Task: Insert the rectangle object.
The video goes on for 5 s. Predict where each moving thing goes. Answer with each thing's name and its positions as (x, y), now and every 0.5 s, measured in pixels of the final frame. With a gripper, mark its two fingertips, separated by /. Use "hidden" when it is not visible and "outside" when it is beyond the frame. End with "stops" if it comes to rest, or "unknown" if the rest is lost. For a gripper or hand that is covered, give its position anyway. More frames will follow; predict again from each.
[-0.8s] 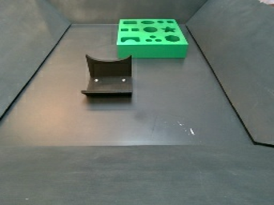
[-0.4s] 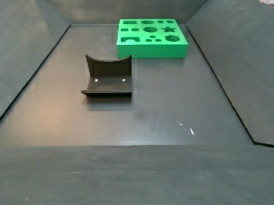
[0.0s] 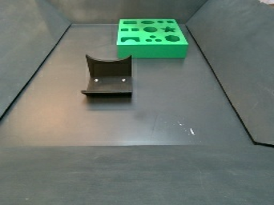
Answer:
blue rectangular block: hidden (131, 1) (131, 3) (130, 5) (130, 6) (130, 7) (131, 8) (131, 10) (131, 13) (131, 16) (131, 18)
robot gripper: outside outside outside (134, 1)/(131, 0) (134, 3)/(131, 1) (132, 4)/(130, 1) (133, 6)/(131, 3) (134, 8)/(131, 5) (134, 11)/(132, 8) (134, 15)/(132, 11) (134, 17)/(132, 13)

